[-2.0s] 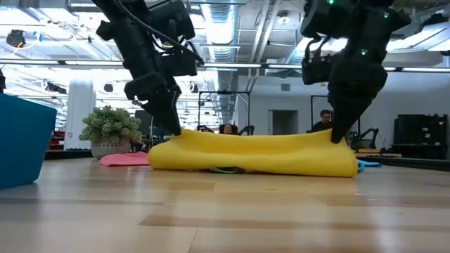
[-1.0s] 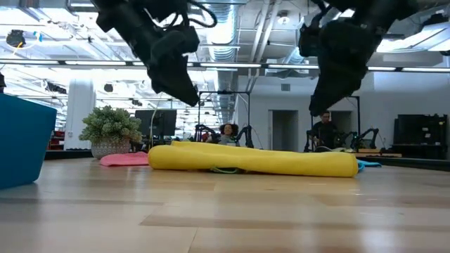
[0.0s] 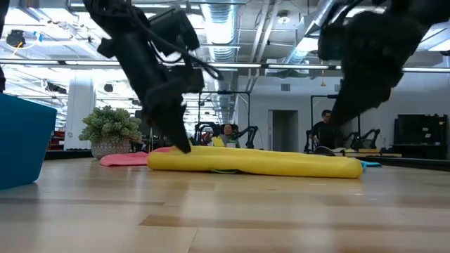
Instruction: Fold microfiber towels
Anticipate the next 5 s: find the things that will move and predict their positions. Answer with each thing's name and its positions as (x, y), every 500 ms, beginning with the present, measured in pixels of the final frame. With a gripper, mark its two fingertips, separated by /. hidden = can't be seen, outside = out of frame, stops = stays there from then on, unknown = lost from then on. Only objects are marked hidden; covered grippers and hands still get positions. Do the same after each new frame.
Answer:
robot's left gripper: (189, 151)/(189, 150) (235, 111)/(235, 111) (254, 144)/(254, 144) (254, 170)/(254, 170) (253, 171)/(253, 171) (253, 170)/(253, 170) (250, 152)/(250, 152) (256, 152)/(256, 152) (257, 152)/(257, 152) (244, 167)/(244, 167) (248, 165)/(248, 165)
robot's right gripper: (333, 123)/(334, 127) (350, 161)/(348, 160) (351, 159)/(350, 160) (350, 134)/(348, 138) (366, 172)/(358, 169) (373, 180)/(370, 179) (371, 180)/(371, 179) (366, 179)/(366, 178) (365, 178)/(365, 178) stops

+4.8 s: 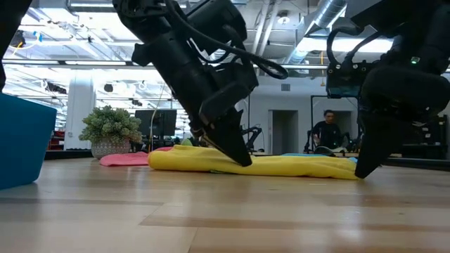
yellow microfiber towel: (255, 164) (252, 162) (251, 157) (242, 149) (235, 142) (231, 140) (228, 138) (228, 137) (231, 136) (227, 142) (214, 151)
robot's left gripper: (249, 164)/(249, 164) (249, 139)/(249, 139) (212, 123)/(212, 123) (197, 133)/(197, 133) (167, 110)/(167, 110) (148, 133)/(148, 133) (166, 155)/(166, 155) (194, 167)/(194, 167) (200, 150)/(200, 150) (160, 133)/(160, 133) (163, 157)/(163, 157)
robot's right gripper: (365, 178)/(364, 178) (352, 163)/(352, 163) (338, 138)/(338, 138) (273, 95)/(273, 95) (242, 87)/(242, 87) (225, 72)/(225, 72) (230, 75)/(230, 75) (237, 70)/(237, 70) (225, 71)/(225, 71) (205, 94)/(205, 95) (184, 115)/(184, 115)

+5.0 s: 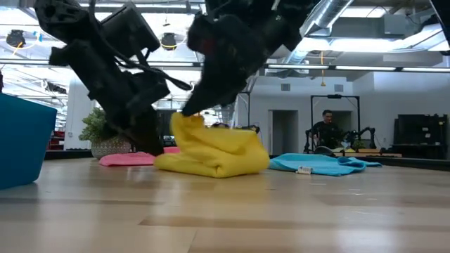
yellow microfiber towel: (214, 151) (214, 152) (212, 152) (212, 152) (211, 153) (210, 155) (210, 156) (210, 156) (204, 157) stops
robot's left gripper: (163, 157)/(163, 157) (157, 157)/(157, 157) (156, 120)/(156, 120) (156, 114)/(156, 114) (152, 117)/(152, 117) (173, 91)/(173, 91) (205, 106)/(205, 106) (193, 145)/(193, 145) (190, 136)/(190, 136) (166, 125)/(175, 118) (163, 163)/(178, 157)
robot's right gripper: (184, 115)/(184, 115) (186, 121)/(186, 122) (200, 99)/(200, 108) (253, 106)/(242, 110) (227, 133)/(222, 133) (207, 115)/(209, 119) (251, 95)/(265, 104) (250, 123)/(277, 133) (242, 134)/(269, 144) (285, 123)/(310, 131) (318, 106)/(341, 113)

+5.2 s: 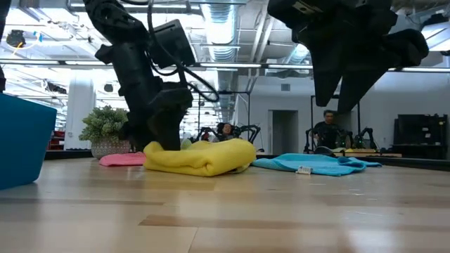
yellow microfiber towel: (200, 158) (201, 154) (159, 94) hidden hidden hidden hidden hidden hidden hidden hidden
robot's left gripper: (162, 172)/(176, 167) (179, 168)/(179, 168) (145, 91)/(145, 91) (38, 4)/(38, 3) outside outside outside outside outside outside (81, 54)/(91, 24)
robot's right gripper: (322, 104)/(344, 112) (329, 102)/(348, 109) (323, 62)/(340, 72) (309, 56)/(322, 64) (309, 56)/(322, 64) (312, 54)/(325, 63) (321, 49)/(333, 58) (323, 49)/(335, 58) (320, 51)/(332, 60) (305, 51)/(316, 59) (302, 12)/(309, 21)

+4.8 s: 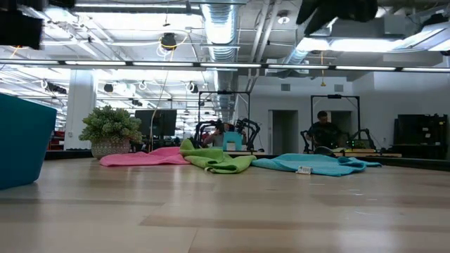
pink microfiber towel: (149, 157) (149, 157) (149, 157) (149, 157) (149, 157) (149, 157) (149, 157) (149, 157) (147, 156) (152, 137) (153, 124)
robot's left gripper: (44, 48)/(46, 12) (114, 52)/(127, 24) (128, 60)/(143, 37) (135, 68)/(151, 48) (141, 102)/(158, 88) (136, 136)/(151, 134) (112, 151)/(125, 155) (107, 165)/(115, 172) (109, 168)/(109, 168) (145, 95)/(145, 95) (155, 47)/(155, 47)
robot's right gripper: (298, 25)/(306, 34) (316, 9)/(322, 17) (326, 17)/(332, 23) (336, 13)/(341, 19) (352, 13)/(358, 18) (359, 14)/(364, 19) (361, 15)/(366, 20) (361, 15)/(366, 20) (361, 15)/(366, 20) (347, 13)/(352, 18) (314, 20)/(318, 24)

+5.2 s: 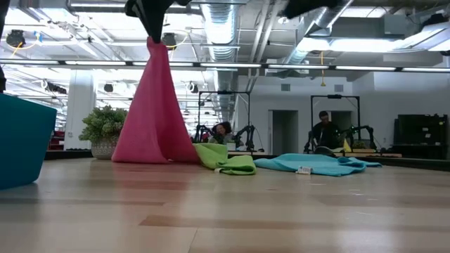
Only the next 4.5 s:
pink microfiber towel: (154, 119) (155, 120) (155, 120) (155, 120) (155, 120) (155, 120) (154, 120) (160, 114) (196, 90) (270, 72)
robot's left gripper: (157, 44)/(157, 44) (158, 45)/(158, 45) (159, 45)/(159, 45) (158, 45)/(158, 45) (158, 45)/(158, 45) (158, 45)/(158, 45) (158, 45)/(159, 45) (158, 45)/(158, 45) (173, 15)/(173, 15) outside
robot's right gripper: (283, 15)/(287, 20) (221, 58)/(223, 61) (188, 113)/(192, 113) (176, 120)/(181, 120) (186, 126)/(190, 125) (179, 122)/(183, 121) (173, 137)/(177, 136) (188, 129)/(189, 129) (242, 52)/(242, 52) (330, 11)/(330, 11)

